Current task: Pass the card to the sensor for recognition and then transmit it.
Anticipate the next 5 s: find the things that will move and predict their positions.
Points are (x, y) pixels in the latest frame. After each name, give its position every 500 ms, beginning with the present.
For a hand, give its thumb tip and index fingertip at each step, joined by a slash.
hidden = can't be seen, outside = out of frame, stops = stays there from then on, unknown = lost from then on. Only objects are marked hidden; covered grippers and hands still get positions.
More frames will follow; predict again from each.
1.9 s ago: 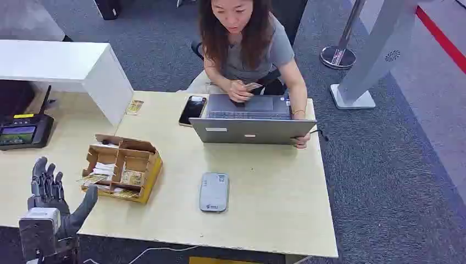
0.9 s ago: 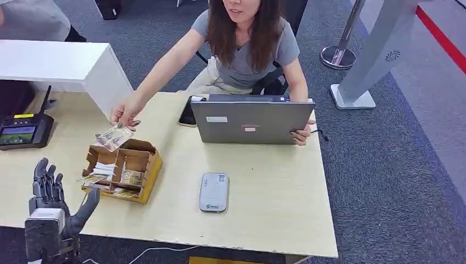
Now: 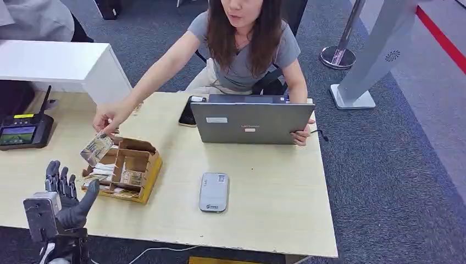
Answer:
printed card: (97, 149) (94, 153) (94, 152) (92, 151) (91, 149) (92, 149) (96, 150) (107, 145) (118, 139) (129, 139) (141, 149)
robot hand: (95, 182)/(57, 162) (97, 175)/(51, 156) (98, 173)/(50, 153) (97, 165)/(51, 146) (98, 164)/(56, 145) (87, 158)/(71, 152) (89, 157)/(78, 154) (99, 152)/(89, 149) (110, 146)/(102, 141) (122, 145)/(114, 141) (133, 154)/(126, 151)
human hand on the left: (104, 133)/(98, 132) (102, 137)/(96, 136) (101, 136)/(95, 135) (100, 135)/(94, 134) (100, 133)/(93, 132) (106, 136)/(99, 135) (116, 136)/(108, 136) (138, 126)/(131, 128) (163, 115)/(158, 118) (173, 110)/(168, 114) (173, 110)/(168, 113)
human hand on the right: (313, 122)/(295, 131) (313, 122)/(295, 131) (313, 122)/(295, 131) (313, 122)/(295, 131) (313, 122)/(295, 131) (313, 122)/(295, 131) (313, 122)/(295, 131) (312, 121)/(294, 128) (310, 119)/(294, 124) stops

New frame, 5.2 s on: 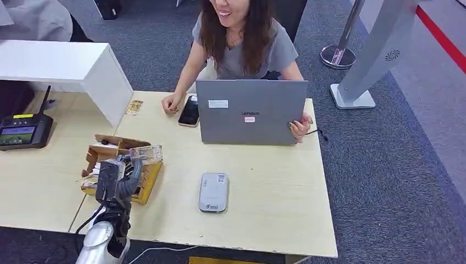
printed card: (146, 155) (164, 157) (168, 159) (173, 166) (178, 174) (181, 179) (179, 179) (175, 174) (172, 166) (170, 161) (171, 153)
yellow cardboard box with dividers: (122, 169) (122, 169) (122, 169) (122, 169) (122, 169) (122, 169) (122, 169) (120, 169) (117, 168) (114, 167) (111, 166)
robot hand: (137, 158)/(131, 156) (154, 161)/(149, 156) (159, 162)/(152, 157) (164, 169)/(157, 165) (169, 177)/(163, 173) (171, 182)/(166, 177) (169, 182)/(163, 179) (166, 177)/(160, 174) (164, 169)/(158, 167) (162, 165)/(157, 161) (162, 157)/(157, 153)
human hand on the left: (173, 109)/(168, 113) (173, 109)/(168, 113) (173, 110)/(169, 114) (173, 110)/(169, 114) (173, 110)/(169, 113) (173, 109)/(169, 114) (173, 109)/(169, 114) (164, 114)/(162, 120) (153, 111)/(154, 119) (162, 77)/(159, 86) (166, 99)/(163, 114)

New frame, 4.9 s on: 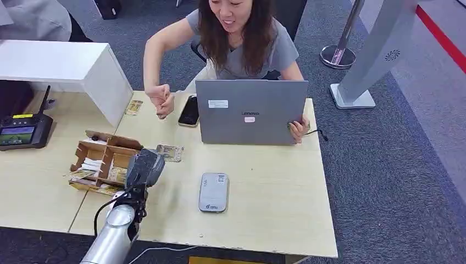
printed card: (170, 153) (175, 152) (183, 155) (188, 159) (191, 163) (189, 165) (190, 166) (192, 167) (194, 168) (196, 170) (196, 175)
robot hand: (161, 157)/(156, 153) (166, 156)/(161, 152) (174, 158)/(169, 154) (178, 161)/(173, 156) (181, 164)/(176, 159) (180, 167)/(175, 161) (181, 168)/(177, 162) (183, 167)/(178, 161) (184, 167)/(180, 161) (186, 168)/(181, 162) (187, 174)/(182, 167)
human hand on the left: (167, 94)/(163, 109) (163, 120)/(162, 131) (143, 109)/(146, 120) (141, 111)/(145, 122) stops

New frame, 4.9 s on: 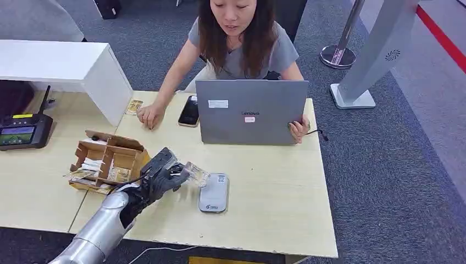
printed card: (196, 174) (197, 179) (197, 181) (199, 181) (202, 181) (204, 182) (201, 154) (157, 122) (99, 100) (91, 99) (108, 99)
robot hand: (186, 174)/(182, 166) (187, 177)/(183, 170) (188, 179)/(183, 171) (190, 179)/(186, 171) (193, 179)/(188, 171) (196, 179)/(191, 172) (191, 155)/(185, 145) (149, 128)/(141, 120) (94, 109)/(85, 105) (85, 109)/(75, 106) (92, 108)/(77, 100)
human hand on the left: (139, 113)/(144, 124) (138, 113)/(143, 124) (138, 113)/(143, 124) (138, 113)/(143, 124) (138, 113)/(143, 124) (138, 113)/(143, 124) (148, 115)/(145, 121) (145, 97)/(138, 97) (126, 86)/(116, 79) (106, 89)/(101, 85) (119, 88)/(112, 83)
human hand on the right: (307, 118)/(293, 121) (307, 116)/(293, 120) (307, 116)/(293, 120) (307, 116)/(293, 120) (307, 116)/(293, 120) (307, 116)/(293, 120) (307, 107)/(292, 120) (307, 113)/(290, 124) (310, 125)/(289, 131) stops

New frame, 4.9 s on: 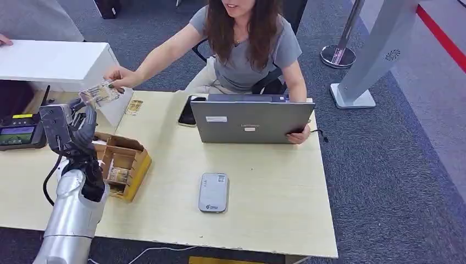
printed card: (99, 96) (146, 110) (168, 117) stops
robot hand: (90, 108)/(79, 101) (99, 109)/(69, 98) (106, 112)/(66, 90) (107, 136)/(76, 97) (96, 159)/(77, 119) (85, 176)/(76, 136) (76, 172)/(70, 132) (66, 167)/(63, 128) (60, 161)/(61, 124) (65, 153)/(72, 119) (61, 172)/(70, 136)
human hand on the left: (111, 85)/(105, 80) (147, 100)/(143, 96) (164, 108)/(159, 103) (145, 141)/(130, 143) (159, 126)/(149, 128) (170, 113)/(165, 116) (171, 111)/(165, 114) (171, 109)/(166, 112) stops

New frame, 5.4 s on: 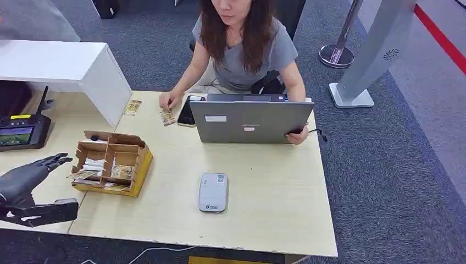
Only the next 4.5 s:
yellow cardboard box with dividers: (113, 163) (115, 159) (116, 155) (121, 152) (128, 152) (130, 152) stops
robot hand: (62, 199)/(71, 159) (87, 190)/(88, 152) (112, 181)/(106, 146) (125, 173)/(115, 138) (115, 169)/(109, 130) (105, 172)/(100, 131) (107, 181)/(102, 139) (115, 184)/(107, 144) (124, 184)/(114, 145) (126, 177)/(112, 139)
human hand on the left: (170, 107)/(166, 111) (161, 111)/(153, 114) (152, 116)/(140, 117) (148, 120)/(137, 121) (153, 123)/(145, 125) (158, 125)/(148, 125) (162, 123)/(153, 123) (170, 117)/(164, 119) (179, 114)/(173, 118) (181, 114)/(175, 118)

